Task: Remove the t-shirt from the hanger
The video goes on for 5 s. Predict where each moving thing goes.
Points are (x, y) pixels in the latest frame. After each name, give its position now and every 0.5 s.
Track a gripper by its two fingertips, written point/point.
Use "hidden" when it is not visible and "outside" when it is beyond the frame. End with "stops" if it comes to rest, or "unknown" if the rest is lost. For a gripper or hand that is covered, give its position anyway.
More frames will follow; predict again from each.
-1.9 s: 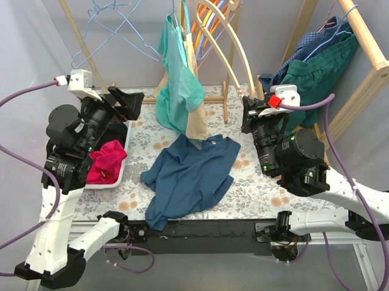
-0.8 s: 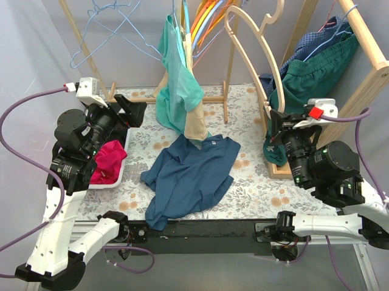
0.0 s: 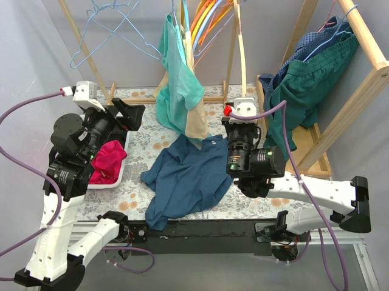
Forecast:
beige plastic hanger: (241, 49) (234, 51) (243, 48) (237, 43) (230, 38) (224, 34) (217, 36) (221, 32) (225, 29) stops
robot's left gripper: (120, 105)/(143, 105) (120, 107)/(143, 107) (120, 107)/(143, 107) (121, 108)/(144, 107) (121, 109)/(144, 109) (121, 112)/(144, 111) (120, 114)/(143, 113) stops
robot's right gripper: (245, 103)/(245, 103) (244, 107)/(244, 107) (247, 102)/(247, 102) (240, 87)/(240, 87) (221, 73)/(221, 73) (218, 71)/(218, 71) (199, 71)/(199, 71) (221, 58)/(221, 58) (217, 58)/(217, 58) (217, 53)/(217, 53) (215, 60)/(215, 60)

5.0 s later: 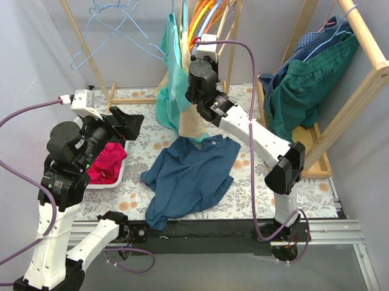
beige plastic hanger: (225, 27) (228, 27) (217, 31) stops
dark blue t-shirt: (189, 177) (189, 177) (189, 177) (189, 177) (189, 177) (187, 177) (167, 155) (124, 122) (97, 121) (105, 148) (106, 147)
robot's left gripper: (120, 116)/(143, 115) (120, 116)/(143, 115) (130, 123)/(152, 123) (165, 168)/(182, 166) (175, 175)/(195, 175) (181, 172)/(182, 172) (160, 141)/(161, 141) (102, 97)/(104, 96) (68, 95)/(70, 94) (86, 131)/(87, 130) (96, 140)/(96, 139)
robot's right gripper: (215, 59)/(215, 59) (216, 63)/(228, 65) (217, 85)/(240, 85) (237, 119)/(259, 118) (242, 128)/(264, 127) (241, 129)/(262, 127) (240, 130)/(260, 128) (235, 130)/(254, 127) (226, 130)/(246, 125) stops

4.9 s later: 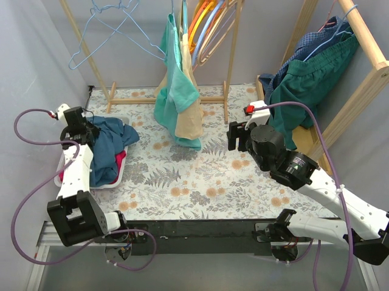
turquoise t-shirt: (176, 88) (176, 88) (176, 88) (176, 88) (176, 88) (176, 88) (177, 87) (174, 85) (172, 76) (156, 102) (142, 122)
light blue wire hanger: (174, 35) (174, 35) (174, 35) (174, 35) (174, 35) (174, 35) (175, 33) (173, 30) (165, 28) (145, 52) (129, 73)
robot's left gripper: (91, 132)/(92, 131) (92, 150)/(104, 136) (79, 132)/(98, 116) (100, 90)/(120, 79) (151, 59)/(172, 50) (160, 50)/(176, 44) (170, 55)/(183, 51) (174, 52)/(176, 52) (162, 47)/(164, 47) (142, 88)/(143, 88) (119, 116)/(121, 116)
robot's right gripper: (228, 132)/(247, 128) (227, 132)/(246, 128) (225, 133)/(244, 129) (219, 133)/(238, 129) (221, 137)/(239, 133) (222, 140)/(240, 135) (226, 140)/(244, 136) (226, 139)/(245, 136) (226, 139)/(245, 136) (226, 140)/(245, 136) (218, 142)/(235, 132)

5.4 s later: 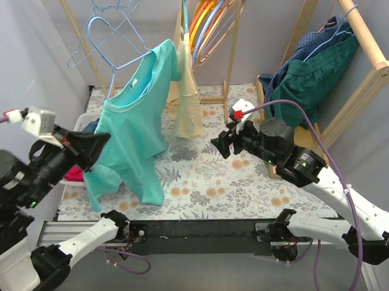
turquoise t-shirt: (132, 124) (167, 139) (182, 169) (191, 174) (193, 176) (192, 176) (196, 173) (201, 168) (203, 167) (204, 167) (209, 170)
light blue wire hanger: (125, 82) (166, 100) (203, 137) (209, 149) (211, 153) (211, 154) (211, 149) (214, 141) (220, 143) (228, 146) (229, 148)
robot's left gripper: (109, 131)/(111, 132) (133, 145)/(134, 147) (168, 162)/(169, 163) (168, 170)/(169, 171) (169, 174)/(170, 175) (169, 173)/(169, 175) (160, 153)/(171, 168) (146, 150)/(163, 159) (142, 140)/(144, 140) (135, 136)/(137, 136) (139, 144)/(154, 145)
robot's right gripper: (211, 139)/(226, 125) (235, 141)/(248, 118) (217, 157)/(222, 131) (203, 159)/(205, 139) (203, 153)/(205, 135) (200, 145)/(200, 145) (206, 139)/(206, 139) (215, 129)/(215, 129) (223, 135)/(223, 135) (246, 146)/(246, 146) (234, 137)/(234, 137)

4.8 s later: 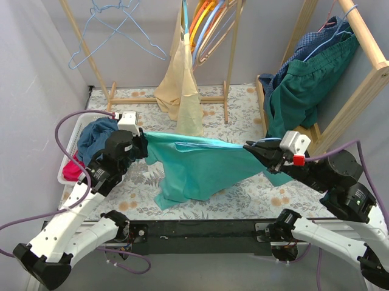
turquoise t-shirt: (205, 167) (216, 174) (216, 177) stops
light blue wire hanger: (234, 149) (218, 144) (217, 148) (214, 153) (190, 137) (167, 112) (157, 78) (155, 46) (162, 35) (165, 30) (166, 32)
robot's left gripper: (142, 141)/(146, 141) (132, 140)/(151, 143) (169, 147)/(179, 160) (175, 166)/(176, 167) (161, 158)/(162, 160) (128, 147)/(130, 148) (117, 110)/(119, 111) (151, 73)/(153, 73) (162, 52)/(163, 52) (163, 40)/(165, 39) (169, 47)/(170, 47)
robot's right gripper: (244, 142)/(244, 142) (218, 136)/(218, 136) (203, 146)/(203, 146) (202, 144)/(202, 144) (204, 147)/(211, 129) (218, 142)/(230, 128) (217, 142)/(229, 130) (215, 150)/(226, 138) (211, 157)/(221, 146) stops

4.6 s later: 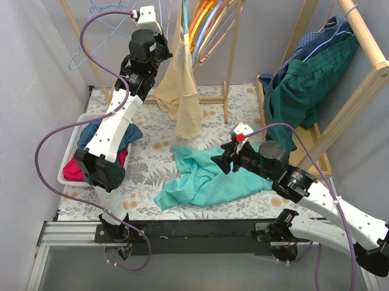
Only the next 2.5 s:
robot's left gripper: (164, 40)/(166, 40) (169, 48)/(170, 48) (169, 49)/(170, 49) stops

